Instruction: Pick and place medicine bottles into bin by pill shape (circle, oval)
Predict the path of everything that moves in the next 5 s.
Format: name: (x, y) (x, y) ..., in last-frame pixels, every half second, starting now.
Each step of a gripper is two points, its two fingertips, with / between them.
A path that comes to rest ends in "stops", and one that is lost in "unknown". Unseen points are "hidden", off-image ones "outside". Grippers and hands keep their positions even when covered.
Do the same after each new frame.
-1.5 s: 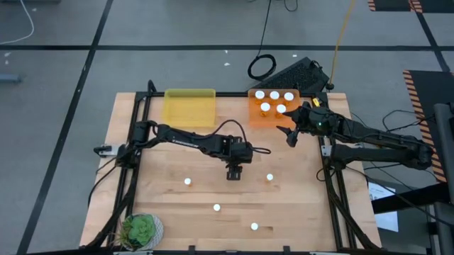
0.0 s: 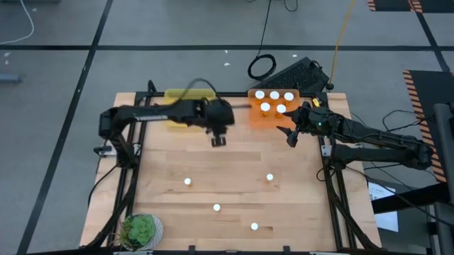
robot's left gripper: (226, 122)/(227, 128) (197, 87)/(200, 92) (178, 92)/(182, 95) (176, 94)/(181, 95) (182, 94)/(187, 95) (181, 94)/(186, 94) (179, 92)/(184, 93) (179, 95)/(184, 95) stops

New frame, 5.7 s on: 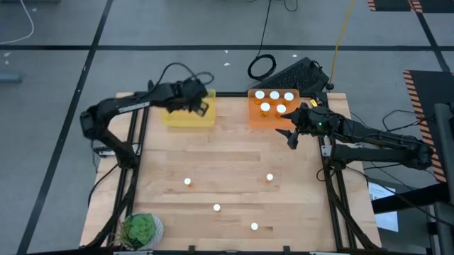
robot's left gripper: (188, 97)/(196, 101) (199, 142)/(204, 150) (198, 170)/(200, 180) (188, 171)/(190, 186) (188, 173)/(190, 185) (189, 176)/(190, 186) (189, 179)/(190, 185) (188, 177)/(190, 188) (185, 177)/(187, 185) (186, 178)/(187, 183) (191, 171)/(192, 177)
robot's right gripper: (276, 129)/(280, 117) (275, 128)/(280, 116) (275, 136)/(278, 124) (274, 140)/(277, 127) stops

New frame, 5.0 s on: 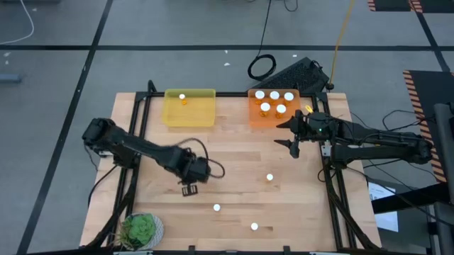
robot's left gripper: (191, 171)/(192, 177) (191, 134)/(193, 139) (182, 106)/(186, 109) (182, 109)/(186, 111) (182, 110)/(187, 111) (181, 111)/(186, 112) (178, 109)/(187, 112) (177, 108)/(186, 110) (186, 114)/(195, 119) (201, 152)/(206, 162) (212, 181)/(214, 193)
robot's right gripper: (274, 140)/(276, 127) (274, 139)/(275, 125) (273, 137)/(274, 123) (273, 137)/(274, 123) (273, 138)/(275, 124) (274, 139)/(275, 124) (274, 139)/(275, 124) (274, 139)/(275, 124) (274, 139)/(275, 124) (273, 138)/(275, 124) (273, 152)/(274, 139)

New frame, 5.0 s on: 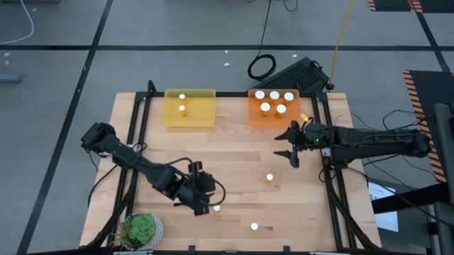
robot's left gripper: (212, 181)/(214, 193) (217, 196)/(217, 208) (217, 201)/(216, 215) (217, 200)/(216, 213) (217, 201)/(216, 214) (218, 202)/(217, 213) (218, 204)/(218, 211) (217, 199)/(217, 206) (216, 186)/(216, 193) (215, 168)/(215, 175) (208, 149)/(208, 157)
robot's right gripper: (273, 152)/(274, 139) (275, 165)/(275, 153) (275, 164)/(275, 152) stops

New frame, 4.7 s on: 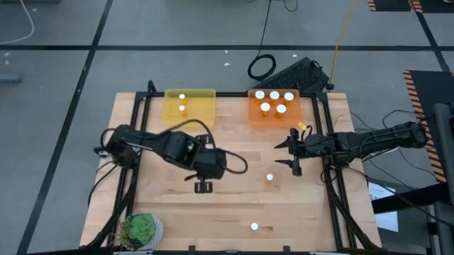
small amber pill bottle: hidden hidden hidden (179, 67) (187, 72) hidden hidden hidden hidden hidden hidden
robot's left gripper: (213, 162)/(213, 170) (206, 140)/(207, 148) (198, 101)/(199, 108) (181, 70)/(184, 76) (184, 66)/(187, 72) (194, 83)/(197, 87) (193, 94)/(197, 98) (193, 98)/(197, 102) (194, 98)/(197, 101) (192, 98)/(198, 103) (190, 92)/(197, 99)

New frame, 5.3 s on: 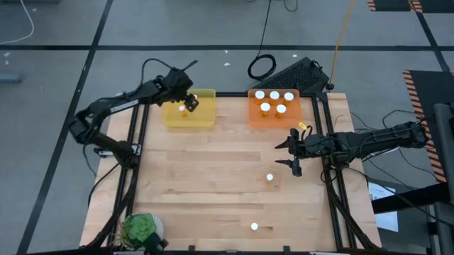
robot's left gripper: (186, 89)/(194, 97) (187, 101)/(193, 111) (202, 127)/(205, 140) (201, 145)/(201, 160) (212, 162)/(208, 179) (220, 173)/(215, 190) (219, 167)/(215, 184) (216, 176)/(212, 193) (224, 183)/(220, 199) (231, 186)/(226, 203) (232, 187)/(227, 203)
robot's right gripper: (275, 161)/(275, 149) (275, 161)/(275, 148) (275, 161)/(275, 148) (275, 161)/(275, 148) (275, 161)/(275, 149) (275, 161)/(275, 149) (278, 165)/(277, 153) (283, 181)/(281, 169) (284, 209)/(282, 195) (272, 226)/(269, 212) (260, 232)/(258, 219)

